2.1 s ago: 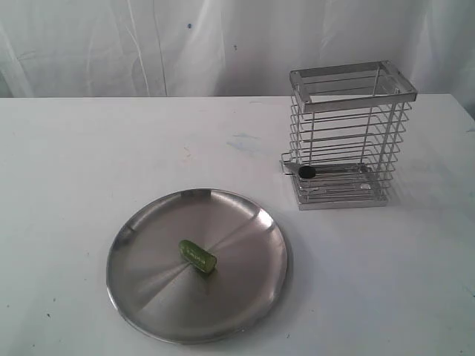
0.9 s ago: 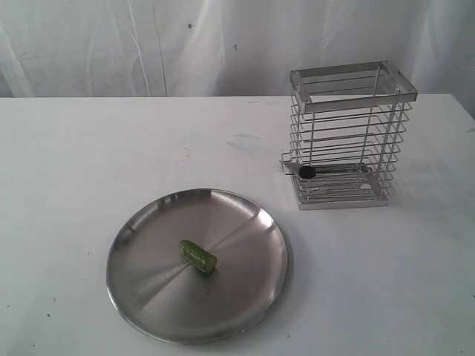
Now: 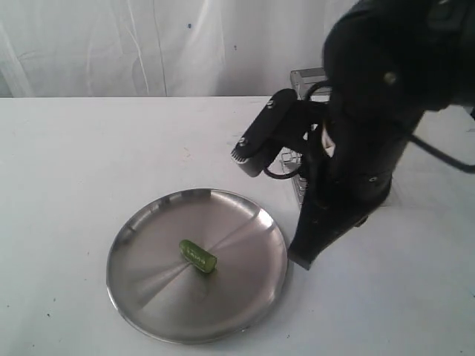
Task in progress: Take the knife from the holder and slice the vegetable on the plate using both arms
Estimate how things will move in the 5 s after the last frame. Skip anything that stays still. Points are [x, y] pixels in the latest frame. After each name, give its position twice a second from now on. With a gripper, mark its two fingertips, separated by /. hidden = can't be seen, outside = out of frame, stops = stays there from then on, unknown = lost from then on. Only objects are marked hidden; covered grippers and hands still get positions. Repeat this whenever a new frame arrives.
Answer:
robot's right gripper: [334, 222]/[334, 222] [278, 172]/[278, 172] [267, 175]/[275, 145] [289, 176]/[300, 143] [290, 191]/[300, 159] [299, 184]/[309, 152] [300, 181]/[308, 158] [302, 176]/[307, 163] [302, 177]/[306, 164] [304, 169]/[308, 155] [307, 151]/[312, 137]

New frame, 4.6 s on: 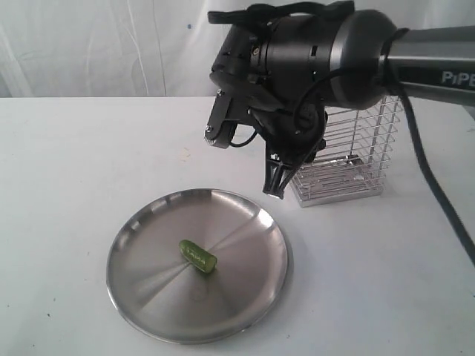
black-handled knife: hidden hidden hidden [251, 165] [242, 181] [250, 199] [259, 217] [264, 239] [266, 260] [268, 269] [268, 270]
robot's right gripper: [306, 160]/[311, 147] [307, 148]/[313, 135] [315, 120]/[324, 106] [263, 160]/[276, 150] [244, 187]/[260, 183] [274, 201]/[290, 197] [270, 230]/[284, 226] [276, 266]/[289, 262] [277, 295]/[290, 290] [281, 308]/[293, 303] [283, 311]/[295, 305]

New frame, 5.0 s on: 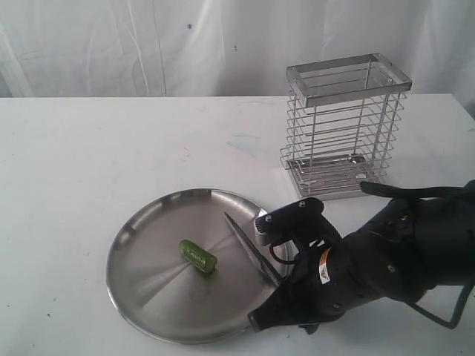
black-handled knife: [268, 270] [280, 249] [293, 228] [303, 211] [293, 219] [310, 223] [324, 234] [330, 237] [332, 234] [328, 224] [318, 201]
green cucumber piece: [197, 256] [197, 256] [197, 256] [197, 256] [197, 256] [197, 256] [197, 256] [197, 256] [197, 256] [202, 252] [211, 243]
robot's left gripper: outside outside outside outside outside [178, 222]/[172, 232] [208, 228]/[187, 273] [204, 233]/[188, 275] [209, 235]/[195, 273] [210, 242]/[203, 264] [213, 233]/[217, 252]
robot's right gripper: [283, 311]/[295, 305] [271, 279]/[285, 274] [305, 281]/[319, 274] [309, 243]/[324, 239] [301, 254]/[315, 249] [324, 250]/[337, 248] [330, 269]/[343, 266] [343, 267]/[356, 264] [341, 262]/[355, 260] [341, 262]/[355, 260] [321, 231]/[335, 231]

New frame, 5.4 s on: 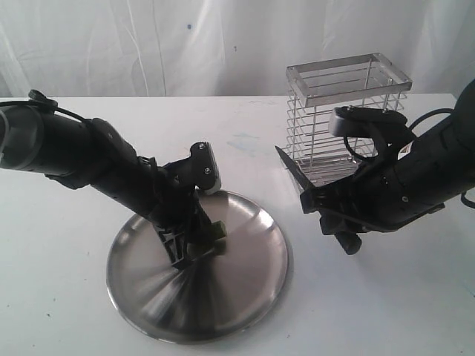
black-handled knife: [318, 200] [318, 200] [318, 199] [306, 193] [268, 227] [232, 260] [233, 256] [234, 257] [232, 259] [231, 261] [230, 263]
robot's left gripper: [209, 225]/[215, 242] [208, 225]/[214, 242] [206, 221]/[219, 256] [205, 188]/[220, 225] [163, 148]/[166, 151] [121, 158]/[123, 159] [171, 131]/[172, 131] [178, 135]/[179, 134] [180, 133]/[182, 133] [181, 133]/[182, 133] [184, 131]/[185, 131]
robot's right gripper: [321, 230]/[334, 230] [320, 229]/[334, 230] [320, 229]/[333, 229] [315, 222]/[329, 222] [256, 240]/[270, 241] [234, 293]/[250, 292] [229, 289]/[244, 289] [231, 293]/[246, 293] [231, 288]/[246, 287] [225, 293]/[240, 292] [225, 298]/[240, 298]

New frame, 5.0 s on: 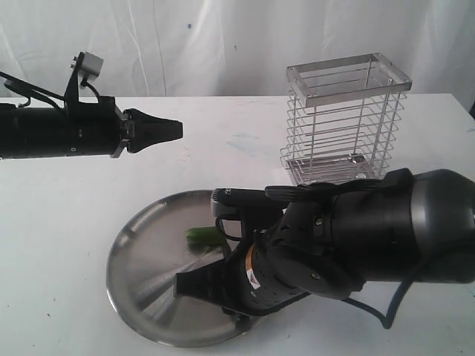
robot's left gripper: [184, 131]/[185, 131] [188, 129]/[189, 128] [224, 166]/[225, 166] [223, 170]/[224, 170] [223, 170]/[224, 170] [224, 170]/[224, 170] [224, 170]/[224, 170] [225, 169]/[225, 169] [226, 168]/[226, 168] [225, 175]/[226, 175] [226, 175]/[227, 175]
robot's right gripper: [225, 298]/[240, 298] [223, 296]/[238, 296] [223, 296]/[238, 296] [223, 296]/[238, 296] [221, 292]/[235, 292] [234, 266]/[248, 265] [224, 290]/[239, 288] [226, 294]/[241, 291] [228, 294]/[243, 291] stops

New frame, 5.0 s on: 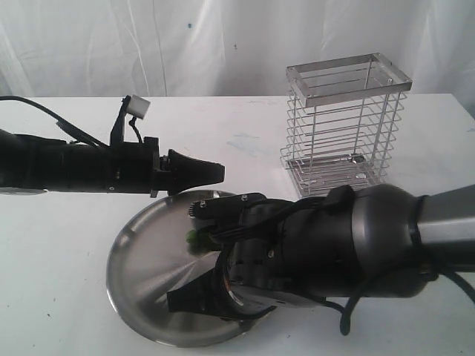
black-handled knife: [229, 267] [229, 267] [229, 267] [229, 267] [229, 267] [229, 267] [227, 268] [224, 272] [221, 276] hidden hidden
green cucumber piece: [206, 239] [206, 239] [205, 239] [205, 240] [203, 240] [201, 241] [199, 242] [197, 244] [195, 245] [191, 246] [188, 247]
round steel plate: [197, 268] [197, 268] [197, 268] [197, 268] [195, 268] [193, 269] [190, 270] [187, 270] stops
robot's left gripper: [226, 175]/[227, 175] [226, 175]/[227, 175] [236, 197]/[237, 197] [232, 204]/[233, 204] [231, 208]/[232, 208] [226, 210]/[227, 210] [223, 211]/[224, 211] [220, 217]/[221, 217] [223, 224]/[224, 224] stops
robot's right gripper: [228, 298]/[243, 295] [226, 298]/[241, 295] [226, 298]/[241, 295] [225, 298]/[240, 295] [225, 298]/[240, 295] [225, 298]/[240, 295] [224, 298]/[239, 295] [221, 304]/[236, 301] [222, 317]/[237, 314] [217, 334]/[233, 330] [224, 353]/[240, 349]

